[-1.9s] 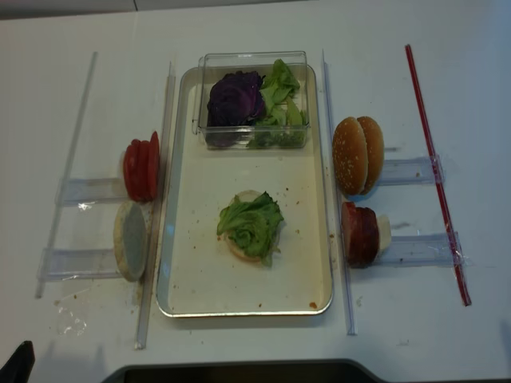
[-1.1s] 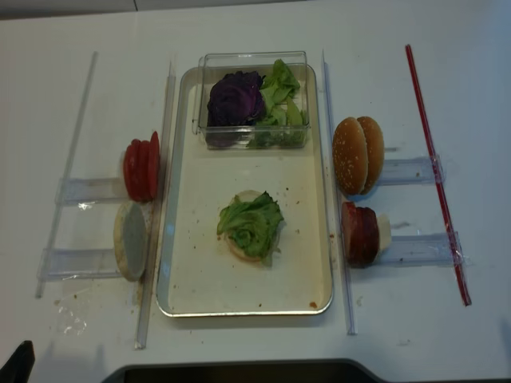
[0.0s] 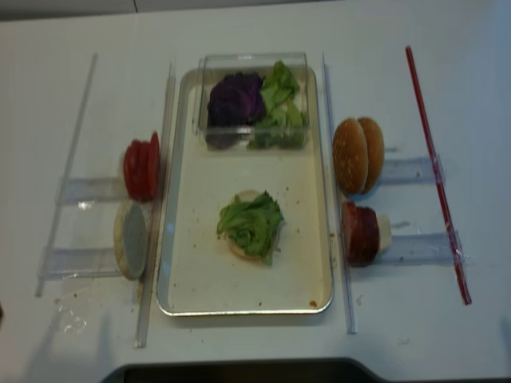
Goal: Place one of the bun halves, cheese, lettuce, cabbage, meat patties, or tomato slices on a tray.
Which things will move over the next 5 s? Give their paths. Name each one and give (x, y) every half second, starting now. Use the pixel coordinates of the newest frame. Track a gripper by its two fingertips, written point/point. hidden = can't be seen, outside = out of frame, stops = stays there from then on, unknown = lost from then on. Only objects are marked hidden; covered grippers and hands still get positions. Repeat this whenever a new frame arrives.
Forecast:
left gripper: (0, 310)/(0, 310) outside (54, 144)/(20, 139) (106, 119)/(70, 116) (151, 139)/(112, 131) (165, 135)/(126, 130) (174, 151)/(134, 145) (173, 157)/(139, 152) (165, 160)/(145, 156) (159, 160)/(147, 157) (156, 160)/(148, 158)

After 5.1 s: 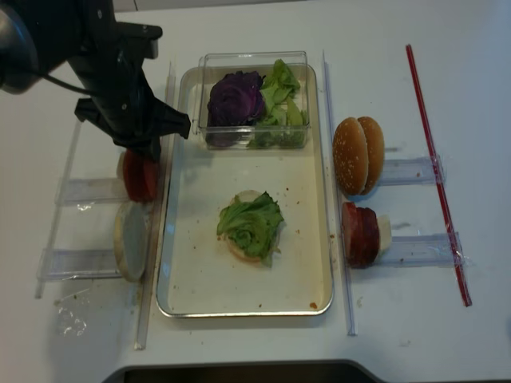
red tomato slice: (150, 167) (147, 161) (137, 142) (119, 131) (102, 162) (143, 160) (187, 164) (212, 161) (223, 148) (235, 169) (238, 189)
left gripper: (155, 160)/(148, 159) (151, 153)/(145, 152) (141, 132)/(134, 131) (123, 123)/(116, 121) (106, 157)/(98, 157) (147, 153)/(141, 155) (190, 152)/(184, 156) (213, 148)/(209, 153) (220, 135)/(216, 140) (231, 154)/(227, 160) (233, 174)/(229, 180)

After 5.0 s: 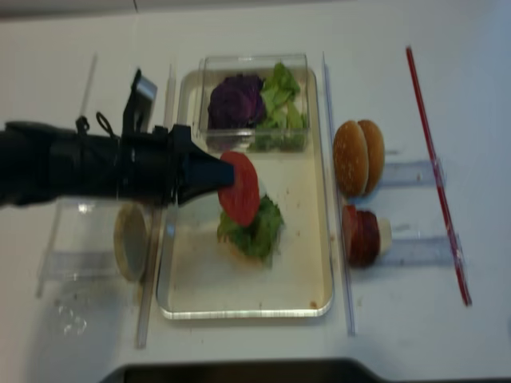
red tomato slice: (238, 188) (239, 191) (245, 196) (249, 202) (248, 219) (248, 216) stops
left gripper: (233, 174)/(229, 180) (235, 176)/(231, 182) (241, 182)/(237, 188) (243, 188)/(239, 194) (243, 204)/(239, 210) (245, 193)/(234, 212) (250, 184)/(231, 209) (249, 166)/(233, 186) (249, 157)/(233, 170) (235, 148)/(217, 153) (201, 137)/(174, 137)

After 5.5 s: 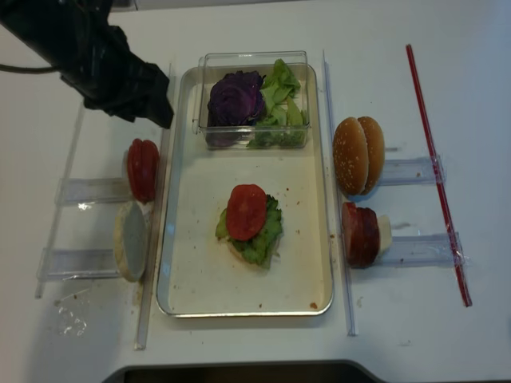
left gripper: (168, 127)/(133, 121) (129, 146)/(89, 138) (100, 116)/(59, 108) (14, 96)/(0, 89) outside outside (15, 368)/(0, 369) (38, 372)/(0, 374) (44, 369)/(0, 370) (49, 356)/(0, 357) (43, 350)/(0, 351)

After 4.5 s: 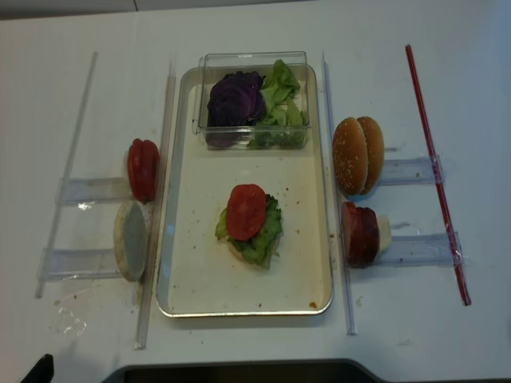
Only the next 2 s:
left gripper: (49, 355)/(0, 357) (42, 349)/(0, 351) stops

